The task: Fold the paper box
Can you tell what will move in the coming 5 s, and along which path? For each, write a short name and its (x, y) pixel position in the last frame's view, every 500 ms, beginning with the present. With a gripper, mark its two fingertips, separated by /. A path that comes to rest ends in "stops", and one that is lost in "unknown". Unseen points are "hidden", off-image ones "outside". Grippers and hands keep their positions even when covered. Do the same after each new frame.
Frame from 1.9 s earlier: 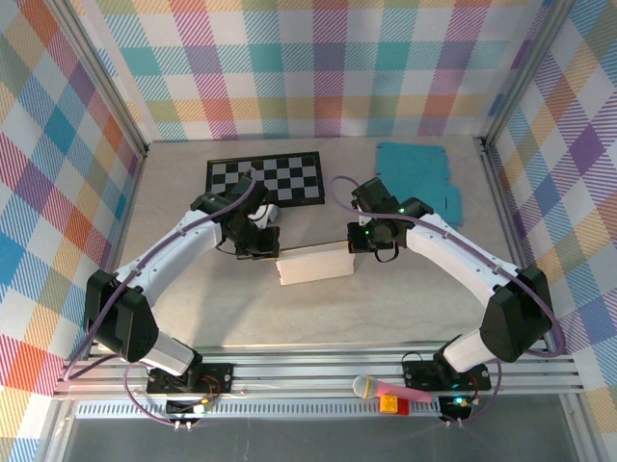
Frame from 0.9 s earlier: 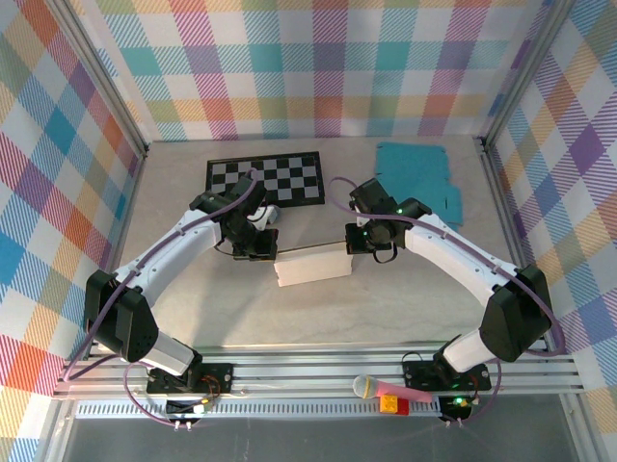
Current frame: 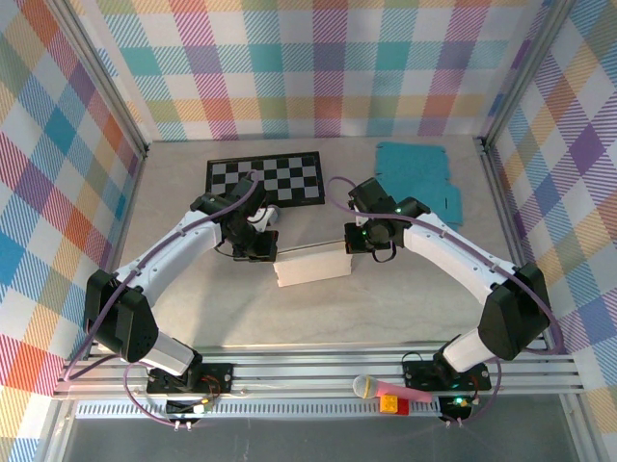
robot's right gripper: (353, 244)/(353, 244) (349, 247)/(363, 249) (348, 238)/(360, 259) (347, 245)/(352, 258) (349, 247)/(353, 259) (349, 247)/(353, 259) (349, 248)/(353, 259) (349, 249)/(354, 261) (349, 249)/(353, 261) (349, 249)/(355, 263) (351, 243)/(357, 255)

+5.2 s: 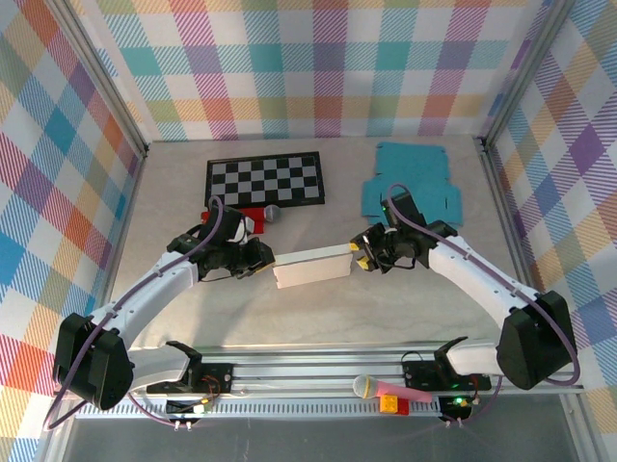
white paper box: (312, 266) (313, 266) (316, 288) (320, 301) (319, 302) (298, 295) (263, 283) (227, 271) (213, 267) stops
robot's left gripper: (267, 264)/(272, 261) (268, 264)/(273, 262) (269, 280)/(273, 280) (266, 300)/(273, 299) (278, 267)/(289, 261) (256, 252)/(266, 248) (216, 263)/(227, 259) (212, 271)/(222, 267) (290, 243)/(298, 239) (367, 210)/(373, 207) (373, 209)/(377, 208)
robot's right gripper: (352, 249)/(358, 260) (354, 249)/(362, 264) (361, 252)/(369, 274) (360, 270)/(372, 287) (348, 309)/(364, 321) (318, 297)/(329, 303) (251, 269)/(261, 272) (246, 264)/(261, 268) (389, 213)/(397, 228) (421, 218)/(423, 234) (425, 218)/(427, 235)

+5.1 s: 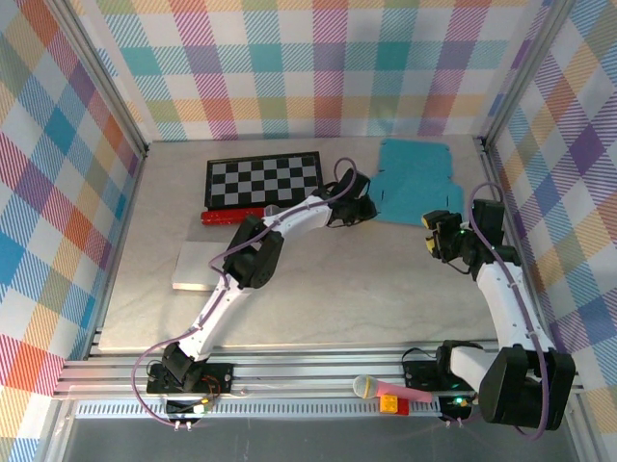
blue and white cardboard box blank: (415, 185) (404, 204) (394, 223) (384, 243) (383, 244) (382, 246) (382, 248) (383, 249) (383, 249) (383, 250) (383, 239)
robot's left gripper: (369, 216)/(373, 214) (353, 232)/(359, 229) (349, 224)/(356, 219) (339, 235)/(346, 230) (341, 236)/(349, 232) (340, 246)/(348, 243) (341, 248)/(348, 245) (336, 237)/(344, 232) (334, 246)/(342, 242) (336, 250)/(343, 247) (337, 251)/(343, 247)
robot's right gripper: (424, 220)/(427, 237) (423, 204)/(429, 219) (405, 198)/(412, 210) (380, 256)/(391, 267) (388, 281)/(399, 299) (388, 281)/(396, 300) stops

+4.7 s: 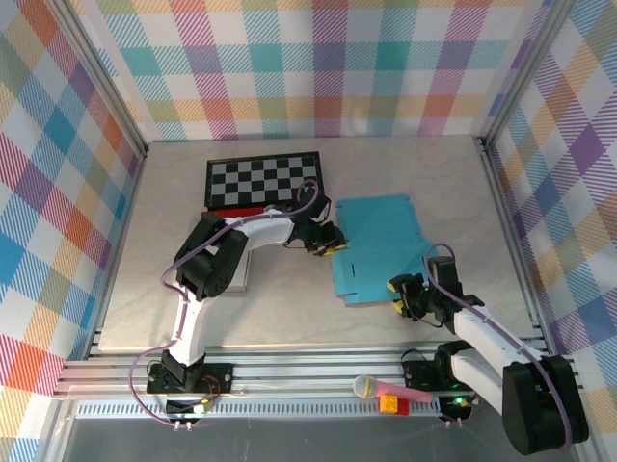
blue and white cardboard box blank: (383, 250) (384, 232) (384, 221) (388, 221) (391, 223) (394, 225) (394, 230) (395, 229) (396, 226) stops
robot's left gripper: (336, 250)/(343, 247) (336, 249)/(343, 245) (337, 245)/(343, 242) (337, 246)/(344, 242) (337, 247)/(344, 243) (338, 247)/(345, 243) (337, 247)/(344, 243) (325, 235)/(334, 231) (343, 259)/(351, 276) (341, 245)/(351, 269) (349, 242)/(349, 242)
robot's right gripper: (388, 285)/(392, 299) (389, 265)/(393, 277) (390, 244)/(394, 255) (393, 242)/(396, 253) (395, 241)/(398, 251) (397, 244)/(400, 253) (400, 245)/(403, 254) (403, 240)/(406, 248) (402, 232)/(405, 240) (400, 232)/(403, 241) (401, 220)/(406, 239)

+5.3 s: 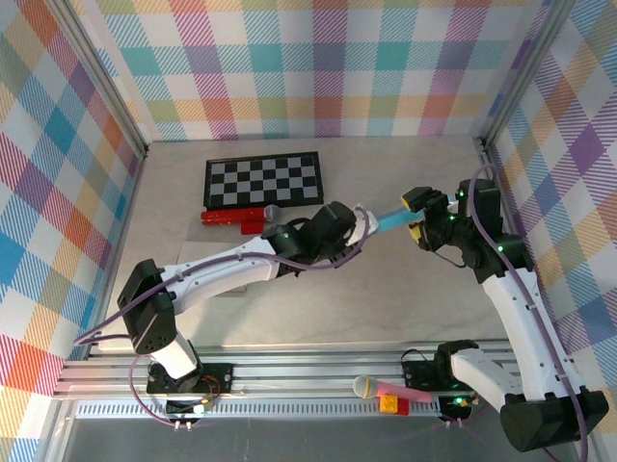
blue and white cardboard box blank: (395, 219) (396, 212) (396, 209) (397, 206) (396, 206) (394, 209) (382, 225) (366, 242) stops
robot's left gripper: (351, 234)/(352, 235) (345, 236)/(345, 237) (346, 233)/(346, 234) (347, 234)/(347, 235) (346, 235)/(347, 235) (336, 219)/(354, 236) (268, 172)/(287, 168) (256, 235)/(274, 230) (280, 258)/(293, 260) (295, 256)/(308, 258) (309, 260)/(321, 264)
robot's right gripper: (403, 199)/(410, 223) (402, 199)/(404, 206) (404, 196)/(404, 199) (406, 189)/(407, 194) (402, 191)/(402, 193) (407, 186)/(407, 187) (395, 181)/(395, 182) (342, 192)/(342, 193) (338, 208)/(338, 209) (343, 209)/(343, 209) (344, 208)/(344, 209)

